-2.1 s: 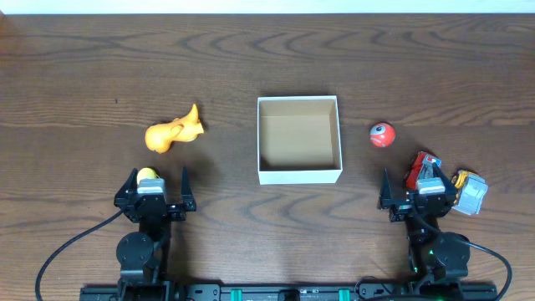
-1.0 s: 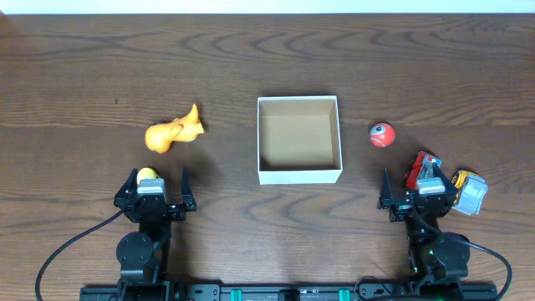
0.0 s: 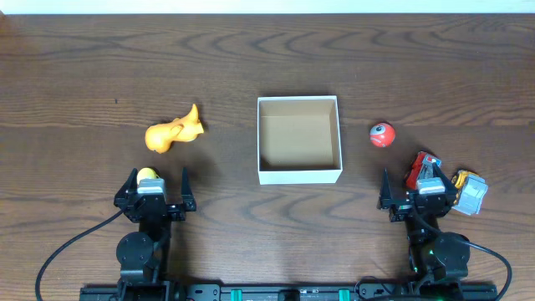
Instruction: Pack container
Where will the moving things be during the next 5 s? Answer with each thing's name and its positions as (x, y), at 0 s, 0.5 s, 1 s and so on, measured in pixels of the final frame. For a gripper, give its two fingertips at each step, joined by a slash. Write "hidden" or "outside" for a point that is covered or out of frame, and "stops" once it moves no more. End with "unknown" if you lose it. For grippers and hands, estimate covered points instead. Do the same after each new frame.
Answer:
robot's left gripper: (136, 171)/(182, 169) (136, 171)/(182, 169) (136, 171)/(182, 169) (137, 170)/(182, 167) (129, 144)/(177, 139) (128, 152)/(176, 146) stops
robot's right gripper: (384, 170)/(431, 165) (384, 170)/(431, 165) (382, 170)/(429, 164) (379, 170)/(425, 163) (376, 160)/(421, 150) (417, 149)/(465, 166) (459, 158)/(502, 186) (466, 164)/(505, 192) (456, 183)/(492, 212) (464, 185)/(485, 202) (466, 186)/(482, 199)

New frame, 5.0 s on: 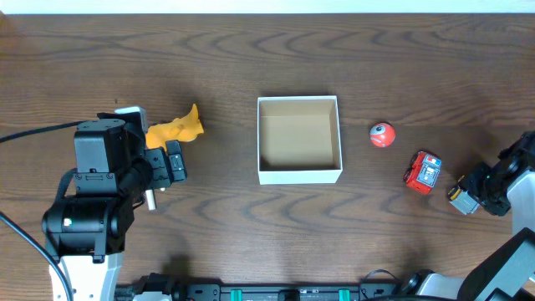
yellow and grey toy truck: (467, 194) (468, 183) (451, 132) (356, 101) (332, 106) hidden (316, 134) stops
robot's right gripper: (466, 186)/(482, 199) (462, 188)/(477, 202) (448, 117)/(469, 127) (335, 106)/(356, 107) (315, 116)/(334, 117) (310, 123)/(329, 124) (307, 132)/(326, 133) (305, 132)/(328, 133) (318, 112)/(346, 114) (436, 126)/(474, 159) (419, 162)/(453, 190)

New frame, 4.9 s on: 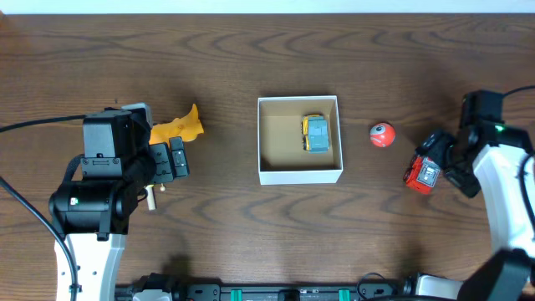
red toy truck: (423, 172) (423, 172) (423, 172) (422, 171) (421, 171) (421, 171) (400, 142) (343, 121) hidden hidden hidden
robot's right gripper: (424, 157)/(458, 185) (418, 166)/(445, 187) (412, 162)/(439, 181) (414, 165)/(432, 175) (417, 166)/(429, 174) (417, 166)/(429, 174) (410, 149)/(424, 156) (328, 121)/(344, 119) (295, 125)/(310, 125) (287, 131)/(301, 130) (287, 135)/(301, 136)

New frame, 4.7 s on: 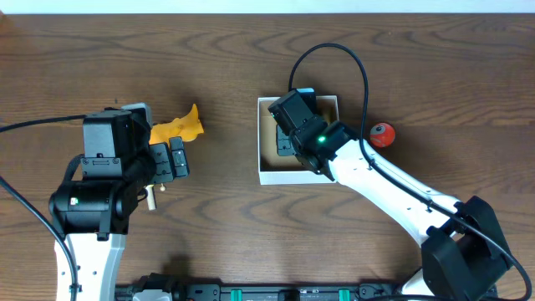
yellow and grey toy truck: hidden hidden hidden hidden (316, 135) (318, 138) (320, 144) (319, 150) stops
robot's right gripper: (287, 133)/(301, 132) (288, 137)/(302, 138) (281, 133)/(311, 135) (276, 120)/(286, 118) (266, 141)/(273, 138) (264, 130)/(270, 127) (279, 131)/(287, 128) (272, 131)/(290, 121) (268, 121)/(289, 110) (274, 116)/(282, 112) (278, 124)/(286, 120)

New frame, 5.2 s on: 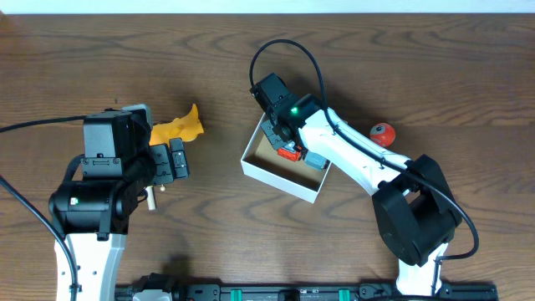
yellow and grey toy truck: (319, 150) (320, 150) (321, 150) (321, 150) (321, 150) (315, 147) (309, 144) stops
red toy truck: (293, 142) (295, 143) (296, 143) (296, 143) (296, 143) (289, 143) (284, 143) stops
white cardboard box: (295, 148) (296, 149) (296, 149) (296, 149) (296, 149) (289, 148) (284, 148) stops
robot's right gripper: (281, 129)/(289, 125) (283, 128)/(293, 123) (279, 110)/(306, 98) (364, 120)/(397, 129) (361, 144)/(361, 144) (338, 126)/(338, 126) (330, 112)/(333, 112) (351, 112)/(378, 116) (373, 117)/(414, 128) (368, 128)/(405, 138) (379, 133)/(393, 137)

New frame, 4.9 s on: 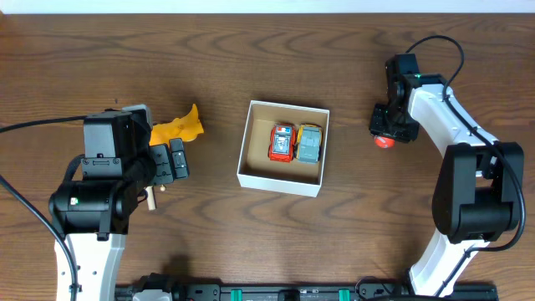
red ball with eye print: (385, 136) (384, 138) (344, 101) (279, 108) hidden hidden (260, 139) stops
robot's left gripper: (132, 157)/(180, 150) (132, 157)/(180, 150) (132, 157)/(180, 150) (132, 157)/(180, 150) (132, 157)/(180, 150) (132, 157)/(180, 150) (132, 157)/(180, 151) (138, 128)/(183, 132) (130, 164)/(173, 153) (114, 186)/(154, 169) (126, 201)/(164, 186)
robot's right gripper: (378, 133)/(393, 137) (379, 135)/(392, 139) (347, 100)/(362, 101) (261, 113)/(273, 107) (255, 128)/(265, 122) (247, 134)/(274, 119) (289, 106)/(329, 95) (426, 120)/(475, 146) (412, 138)/(459, 161) (407, 148)/(453, 169) (406, 147)/(453, 166)

